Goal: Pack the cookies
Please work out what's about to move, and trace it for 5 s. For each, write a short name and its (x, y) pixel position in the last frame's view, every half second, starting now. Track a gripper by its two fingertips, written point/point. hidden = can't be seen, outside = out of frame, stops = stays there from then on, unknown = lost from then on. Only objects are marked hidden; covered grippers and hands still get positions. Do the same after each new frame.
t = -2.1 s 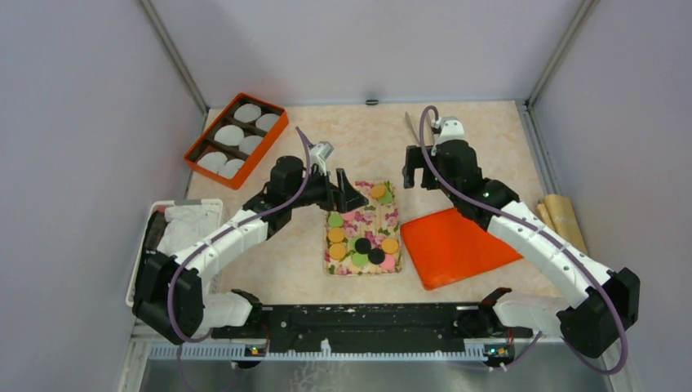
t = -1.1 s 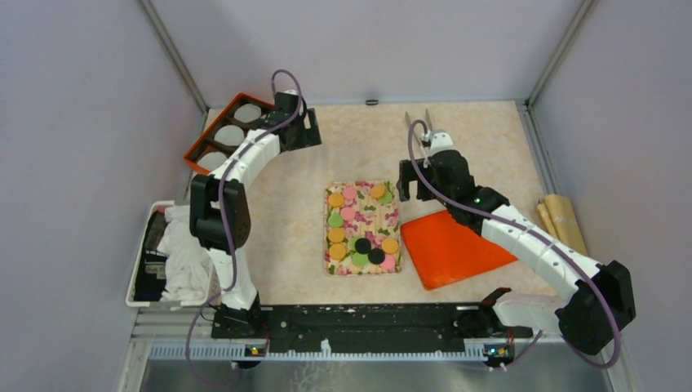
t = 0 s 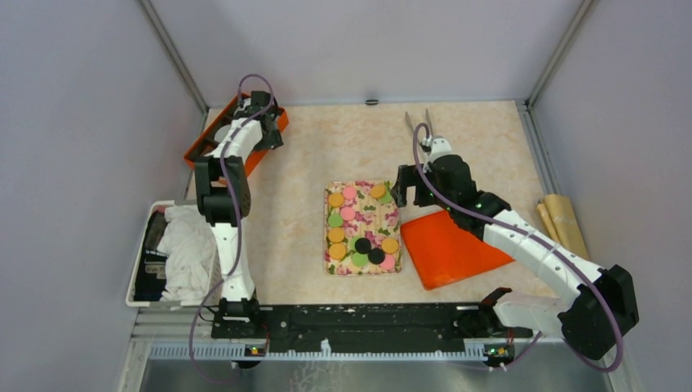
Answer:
orange box with paper cups: (236, 140) (246, 153) (265, 175) (279, 196) (281, 211) (281, 221) stops
floral tray: (362, 227) (362, 227) (362, 227) (362, 227) (362, 227) (362, 227) (362, 222) (360, 210) (358, 195) (357, 189) (357, 189)
pink cookie: (348, 213) (348, 213) (348, 213) (348, 213) (348, 213) (348, 213) (345, 209) (342, 198) (344, 182) (346, 174) (346, 174)
orange cookie: (336, 200) (336, 200) (336, 200) (336, 200) (336, 200) (336, 200) (332, 198) (328, 187) (333, 169) (336, 162) (336, 162)
pink cookie: (349, 193) (349, 193) (349, 193) (349, 193) (349, 193) (349, 193) (344, 189) (340, 178) (346, 163) (349, 157) (349, 157)
orange cookie: (377, 192) (377, 192) (377, 192) (377, 192) (377, 192) (377, 192) (372, 186) (368, 173) (373, 161) stops
robot's left gripper: (249, 155)/(272, 149) (273, 150)/(275, 150) (294, 174)/(294, 174) (311, 196)/(311, 196) (312, 216)/(318, 214) (309, 214)/(330, 210) (310, 201)/(331, 198) stops
robot's right gripper: (392, 191)/(421, 186) (392, 192)/(422, 187) (396, 194)/(427, 187) (393, 199)/(423, 192) (386, 209)/(413, 203) (390, 213)/(404, 211) (391, 207)/(392, 207) (388, 188)/(389, 188) (392, 178)/(392, 178) (385, 179)/(407, 180) (411, 158)/(438, 158)

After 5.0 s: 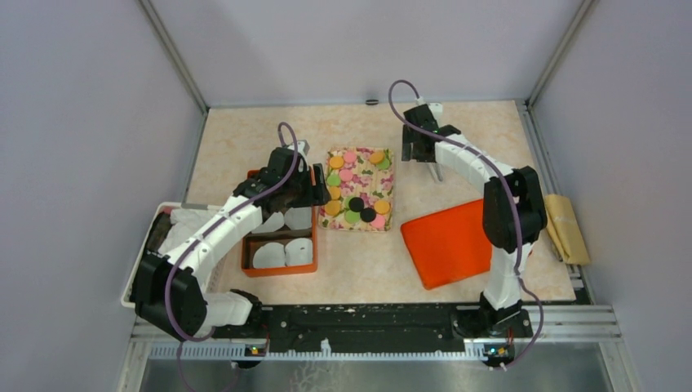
metal tongs: (427, 145) (427, 145) (427, 145) (429, 142) (431, 138) (427, 146) (398, 170) (374, 192) (369, 194) (367, 193) (353, 190)
pink cookie: (346, 174) (346, 174) (346, 174) (346, 174) (346, 174) (346, 174) (346, 174) (346, 174) (346, 174) (345, 173) (328, 171)
robot's left gripper: (309, 200)/(330, 197) (307, 200)/(328, 198) (306, 201)/(327, 198) (307, 201)/(328, 198) (307, 201)/(329, 199) (307, 200)/(328, 197) (304, 199)/(326, 196) (298, 199)/(322, 195) (296, 198)/(321, 194) (295, 199)/(319, 195) (279, 192)/(302, 185)
robot's right gripper: (413, 157)/(440, 158) (419, 150)/(445, 150) (417, 150)/(439, 151) (421, 157)/(432, 157) (424, 145)/(438, 145) (424, 152)/(435, 152) (391, 168)/(402, 165) (367, 195)/(378, 190) (366, 202)/(379, 196) (360, 194)/(371, 189) (356, 191)/(367, 186)

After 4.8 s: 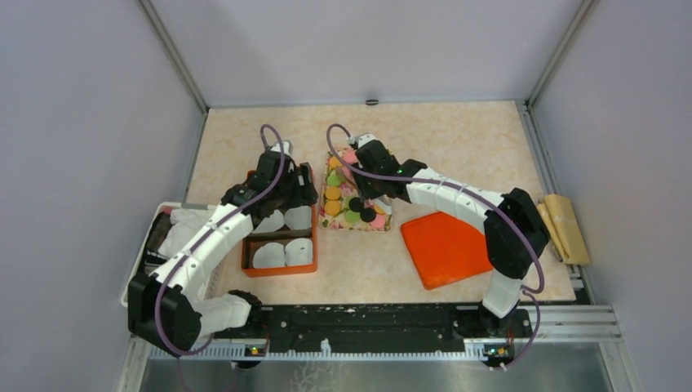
metal tongs: (364, 189) (329, 191) (301, 191) (294, 192) (311, 189) (338, 186) (355, 186) (356, 192) (349, 181) stops
pink cookie: (344, 171) (297, 170) (272, 176) (268, 185) stops
robot's left gripper: (291, 198)/(315, 194) (246, 183)/(265, 168) (239, 180)/(257, 164) (239, 180)/(256, 165) (239, 180)/(256, 165) (248, 180)/(263, 165) stops
robot's right gripper: (360, 192)/(370, 188) (324, 192)/(334, 186) (295, 196)/(303, 188) (290, 196)/(300, 188) (296, 198)/(307, 189) (338, 183)/(351, 175) (361, 192)/(373, 186) (358, 197)/(369, 191) (347, 184)/(358, 178) (341, 181)/(352, 175) (340, 178)/(351, 173)

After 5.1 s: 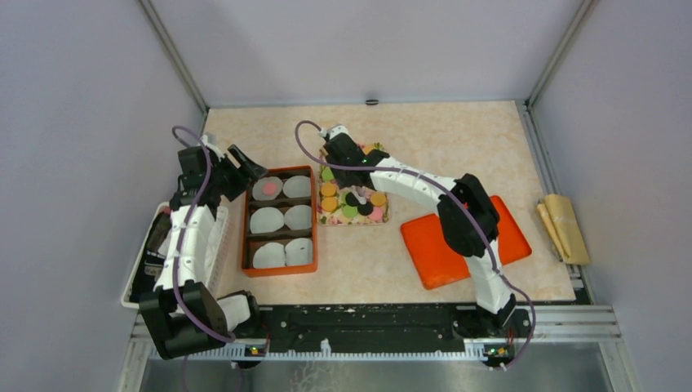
metal tongs: (345, 177) (332, 184) (321, 195) (316, 201) (327, 213) (353, 231) (361, 239) (361, 239) (362, 239) (360, 228) (353, 202)
orange cookie: (330, 155) (309, 157) (297, 172) (297, 185) stops
robot's right gripper: (343, 179)/(353, 174) (336, 177)/(346, 170) (318, 205)/(327, 197) (315, 205)/(328, 194) (318, 197)/(335, 183) (348, 220)/(363, 207) (359, 231)/(379, 220) (353, 242)/(374, 231) (352, 247)/(369, 239) (363, 238)/(373, 233) (355, 206)/(368, 199)

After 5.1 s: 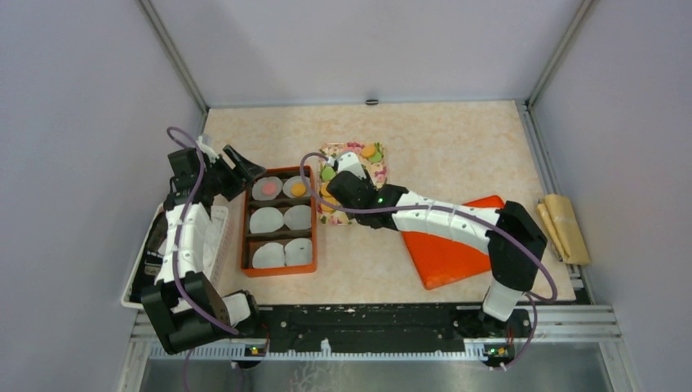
metal tongs: (353, 198) (349, 196) (348, 196) (347, 193) (346, 186) (352, 182) (358, 181) (360, 181) (357, 175) (356, 174) (350, 173)
pink cookie: (348, 153) (348, 153) (348, 153) (348, 153) (348, 153) hidden (348, 153) (347, 152) (346, 150) (343, 148) (331, 146)
robot's right gripper: (354, 202)/(366, 196) (349, 204)/(360, 198) (342, 208)/(353, 202) (342, 205)/(350, 200) (340, 193)/(348, 189) (357, 189)/(364, 186) (362, 194)/(369, 192) (362, 194)/(373, 191) (356, 185)/(366, 183) (358, 187)/(367, 184) (349, 182)/(358, 178)

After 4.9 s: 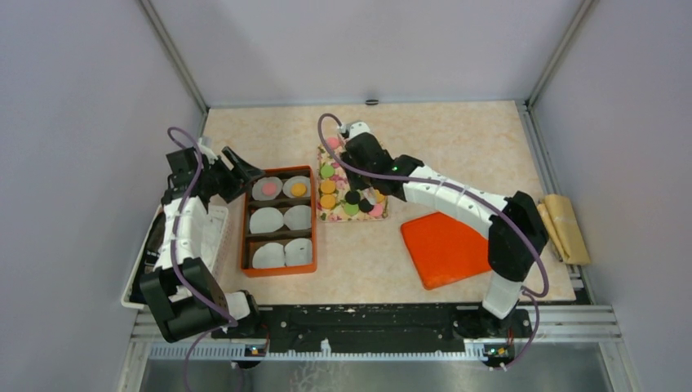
metal tongs: (351, 171) (337, 194) (303, 231) (298, 227) (304, 217) (367, 177) (379, 176) (376, 170) (374, 164) (362, 174) (332, 213)
pink cookie: (333, 143) (310, 170) (266, 213) (264, 215) (266, 221) stops
orange cookie: hidden (367, 147) (367, 147) (367, 147) (367, 147) hidden (366, 147) (364, 145) (361, 140) (341, 148) (300, 189)
robot's left gripper: (249, 186)/(262, 172) (227, 167)/(241, 151) (221, 167)/(234, 150) (221, 170)/(234, 153) (224, 171)/(236, 154) (228, 171)/(239, 154) stops
robot's right gripper: (350, 179)/(360, 175) (326, 216)/(335, 208) (303, 240)/(310, 232) (297, 236)/(305, 226) (309, 220)/(318, 211) (372, 186)/(383, 181) (379, 185)/(390, 180) (375, 176)/(385, 172) (372, 173)/(382, 170) (365, 170)/(375, 166) (332, 225)/(340, 216)

